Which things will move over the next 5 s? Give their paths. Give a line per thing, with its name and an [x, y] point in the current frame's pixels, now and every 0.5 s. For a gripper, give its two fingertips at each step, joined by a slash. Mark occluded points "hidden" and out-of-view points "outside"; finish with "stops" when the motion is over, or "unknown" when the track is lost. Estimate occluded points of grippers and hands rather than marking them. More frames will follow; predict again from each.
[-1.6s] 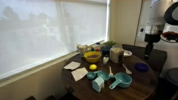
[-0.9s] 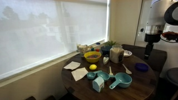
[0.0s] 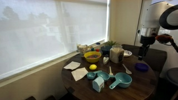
cream plastic spoon: [127, 70] [127, 70] [127, 70] [127, 70] [127, 70] [127, 70] [127, 70] [127, 70] [128, 67] [128, 64] [128, 62]
gripper: [144, 56]/[140, 60] [138, 59]/[132, 63] [134, 60]/[128, 64] [134, 60]/[128, 64] [135, 62]/[128, 66] [133, 64]/[125, 67] [129, 65]/[122, 67] [128, 66]/[121, 68] [126, 68]/[123, 68] [124, 66]/[123, 66] [126, 60]/[125, 60]

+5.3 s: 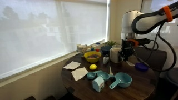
cream plastic spoon: [128, 62] [129, 60] [132, 54] [131, 47] [129, 42] [126, 41] [122, 41] [118, 43] [117, 44] [115, 45] [116, 47]
gripper: [126, 61]/[125, 61] [127, 59]/[125, 59] [130, 53]/[128, 53] [129, 43]/[127, 43] [129, 42]/[127, 42] [126, 38]/[124, 38] [121, 40]/[120, 40] [117, 41]/[115, 41] [115, 42]/[114, 42] stops

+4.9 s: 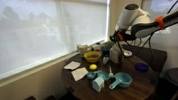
cream plastic spoon: [116, 46] [116, 47] [117, 47] [118, 46] [119, 44] [121, 42] [122, 41] [126, 41] [134, 45] [138, 48] [141, 52]
gripper: [115, 43]/[113, 43] [115, 44]/[114, 44] [116, 44]/[115, 44] [118, 44]/[117, 44] [119, 44]/[118, 44] [120, 40]/[119, 40] [121, 40]/[119, 40] [125, 39]/[124, 39] [134, 44]/[132, 44] [137, 46]/[136, 46] [139, 50]/[138, 50]

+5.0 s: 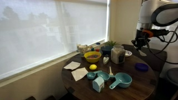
cream plastic spoon: [141, 52] [146, 57] [143, 57] [139, 57] [139, 58] [139, 58] [139, 58] [139, 58] [139, 56] [138, 55] [137, 55]
gripper: [139, 50]/[138, 50] [144, 55]/[142, 55] [140, 54]/[138, 54] [137, 54]/[136, 54] [137, 54]/[136, 54] [136, 54]/[135, 55] [136, 55]/[134, 56] [137, 54]/[136, 55] [137, 53]/[136, 54] [136, 51]/[135, 52] [136, 52]/[134, 52]

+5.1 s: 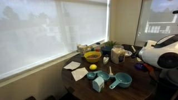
cream plastic spoon: [137, 55] [136, 54] [133, 48] [131, 45] [126, 44] [120, 43] [118, 46] hidden hidden hidden [119, 49]
gripper: [136, 52]/[134, 52] [135, 51]/[133, 51] [132, 45]/[130, 45] [131, 41]/[129, 41] [127, 35]/[125, 35] [120, 37]/[119, 36] [118, 40]/[117, 40] [116, 44]/[114, 44] [116, 45]/[115, 45] [118, 46]/[117, 46] [119, 46]/[118, 46]

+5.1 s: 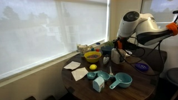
cream plastic spoon: [119, 49] [120, 48] [119, 44] [119, 43] [121, 42] [125, 40] [131, 44] [141, 53] [146, 58] [145, 58] [142, 57]
gripper: [119, 46]/[118, 46] [121, 46]/[120, 46] [121, 42]/[120, 42] [121, 42]/[120, 41] [124, 41]/[123, 41] [127, 38]/[125, 38] [131, 42]/[130, 42] [140, 51]/[138, 51] [145, 55]/[143, 56] [143, 55]/[141, 55] [141, 54]/[139, 55]

